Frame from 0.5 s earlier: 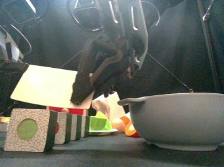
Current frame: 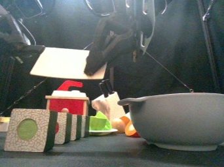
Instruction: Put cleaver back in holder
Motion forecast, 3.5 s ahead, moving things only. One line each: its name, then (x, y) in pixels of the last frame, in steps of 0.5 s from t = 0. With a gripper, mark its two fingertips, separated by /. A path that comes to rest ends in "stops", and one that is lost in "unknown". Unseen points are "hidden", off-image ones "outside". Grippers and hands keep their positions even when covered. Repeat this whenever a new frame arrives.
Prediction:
cleaver with black handle: (65, 62) (73, 67) (81, 71) (84, 80) (87, 88) (91, 88) (93, 90) (94, 95)
left gripper: (31, 49)/(28, 53) (47, 53)/(44, 57) (63, 58)/(60, 60) (70, 66)/(68, 68) (74, 74)/(71, 76) (80, 74)/(77, 76) (84, 75)/(81, 77) (88, 80)/(84, 81)
right gripper: (88, 75)/(94, 73) (103, 82)/(108, 81) (119, 88)/(122, 88) (122, 94)/(125, 95) (119, 97)/(122, 98) (118, 100)/(122, 101) (118, 101)/(121, 104) (117, 102)/(121, 105)

